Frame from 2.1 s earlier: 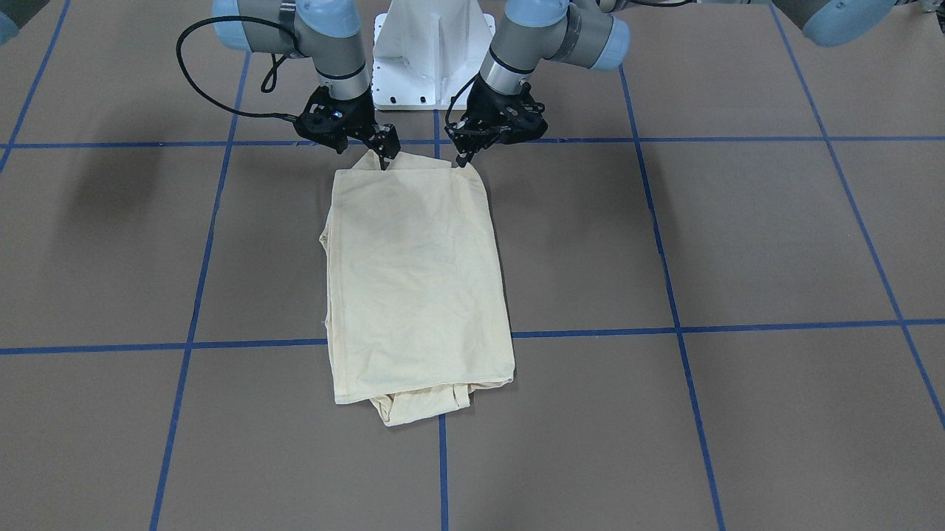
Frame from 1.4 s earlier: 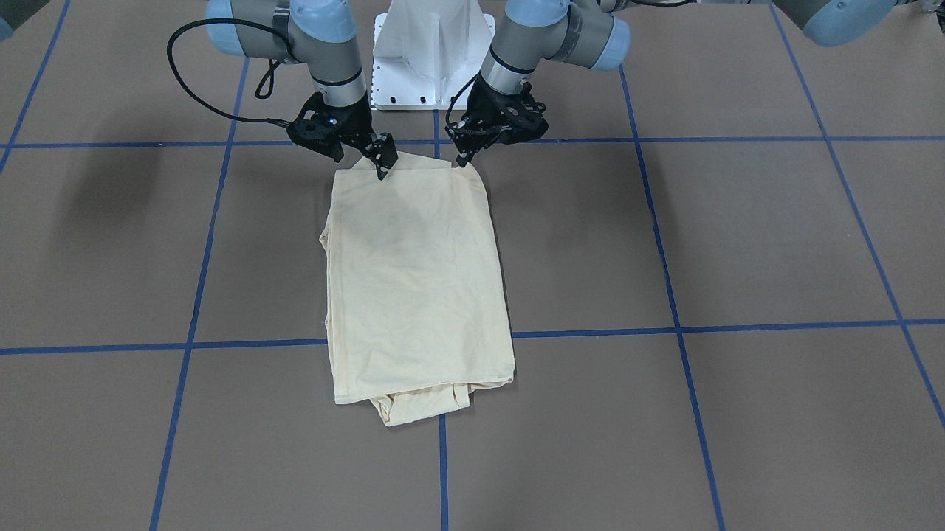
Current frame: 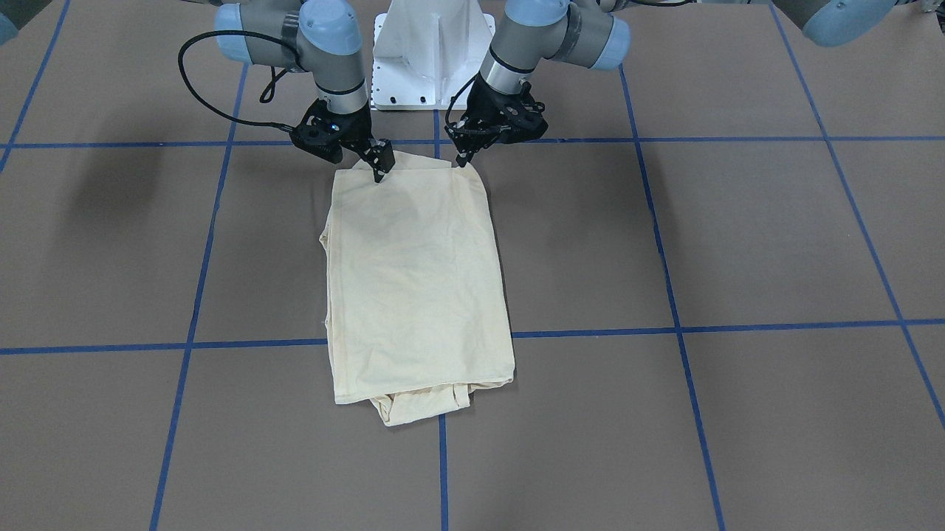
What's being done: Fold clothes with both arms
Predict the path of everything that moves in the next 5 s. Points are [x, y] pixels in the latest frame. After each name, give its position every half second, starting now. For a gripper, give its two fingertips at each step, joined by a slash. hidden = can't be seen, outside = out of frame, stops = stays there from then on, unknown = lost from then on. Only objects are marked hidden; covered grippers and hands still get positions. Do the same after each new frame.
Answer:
cream cloth garment: [416, 288] [416, 288] [416, 287] [415, 287] [413, 286] [414, 281] [415, 276] [415, 257] [415, 241] [415, 249] [415, 263]
robot's left gripper: [461, 165]/[460, 165] [461, 165]/[461, 165] [461, 165]/[460, 165] [461, 165]/[461, 165] [462, 165]/[461, 165] [460, 164]/[460, 164] [461, 154]/[461, 154] [455, 119]/[454, 120] [456, 114]/[455, 114] [475, 154]/[474, 154] [478, 208]/[478, 208]
robot's right gripper: [378, 180]/[339, 163] [376, 180]/[341, 165] [372, 180]/[346, 168] [368, 180]/[348, 171] [358, 179]/[356, 178] [360, 175]/[359, 175] [364, 164]/[363, 164] [375, 130]/[373, 130] [374, 129]/[372, 128] [364, 159]/[362, 158] [354, 212]/[353, 212]

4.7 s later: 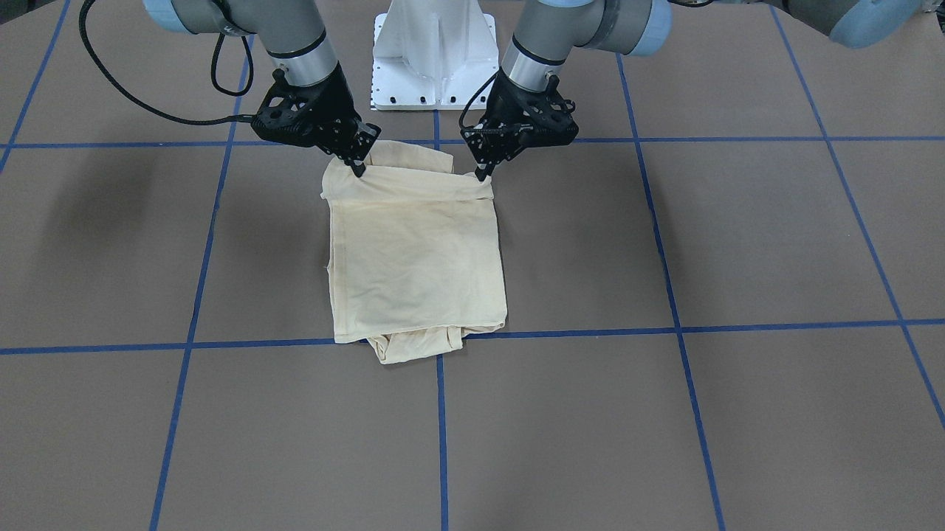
cream cloth garment: [415, 252] [416, 271] [417, 286] [418, 289] [418, 291] [418, 294] stops
robot's left gripper: [481, 179]/[480, 179] [481, 225]/[480, 225] [491, 243]/[490, 243] [483, 257]/[482, 257] [488, 278]/[487, 278] [488, 291]/[487, 291] [478, 289]/[477, 289] [489, 292]/[480, 294] [541, 306]/[503, 315] [585, 306]/[544, 316] [598, 306]/[556, 317]
robot's right gripper: [360, 176]/[359, 176] [354, 242]/[352, 241] [355, 282]/[354, 281] [368, 301]/[367, 300] [363, 313]/[362, 313] [364, 328]/[362, 327] [371, 327]/[369, 327] [379, 333]/[353, 325] [400, 323]/[348, 312] [431, 274]/[377, 272] [434, 262]/[381, 267]

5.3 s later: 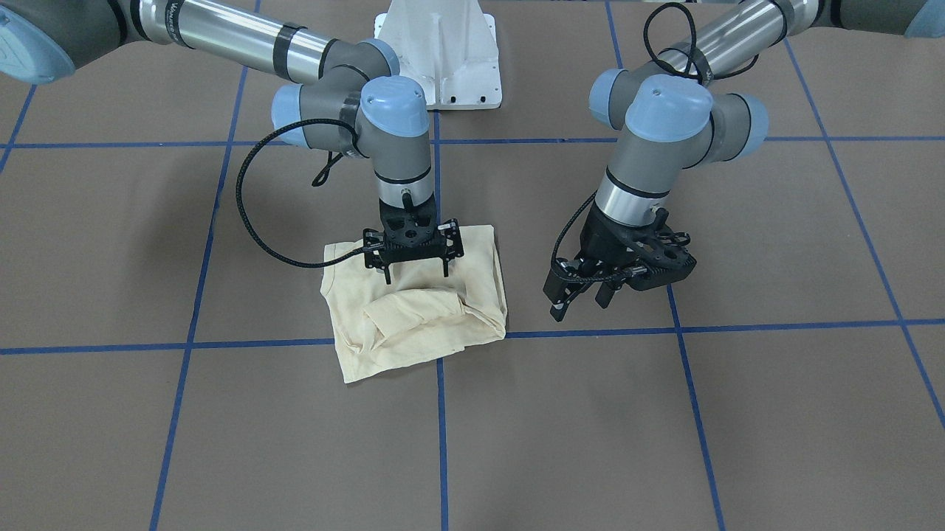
robot's left gripper: [598, 305]/[556, 317] [599, 306]/[557, 317] [600, 306]/[558, 318] [606, 308]/[564, 320] [616, 311]/[573, 324] [616, 311]/[574, 324] [616, 311]/[573, 323] [616, 310]/[574, 323] [616, 310]/[574, 323] [617, 302]/[570, 314] [655, 246]/[601, 242]
robot's right gripper: [442, 275]/[390, 281] [447, 296]/[395, 303] [461, 332]/[407, 339] [471, 354]/[416, 361] [471, 364]/[416, 373] [465, 351]/[409, 359] [446, 335]/[391, 341] [452, 353]/[397, 362] [447, 367]/[392, 376] [427, 387]/[367, 397] [316, 368]/[244, 382]

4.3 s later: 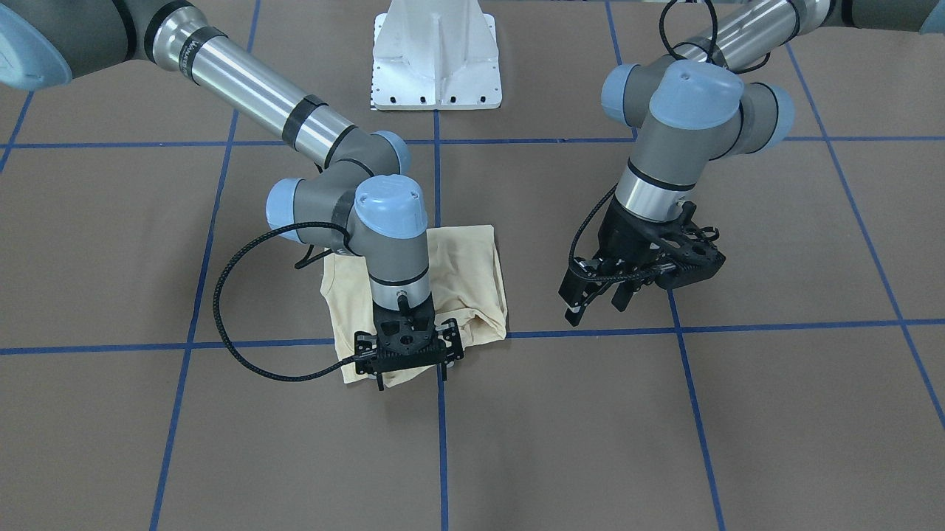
robot's left gripper: [615, 308]/[572, 321] [630, 276]/[579, 281] [694, 222]/[640, 216] [832, 241]/[764, 233] outside outside outside outside outside stops
robot's right gripper: [441, 378]/[384, 387] [378, 382]/[312, 393] [210, 327]/[127, 346] [1, 298]/outside outside outside outside outside outside outside outside

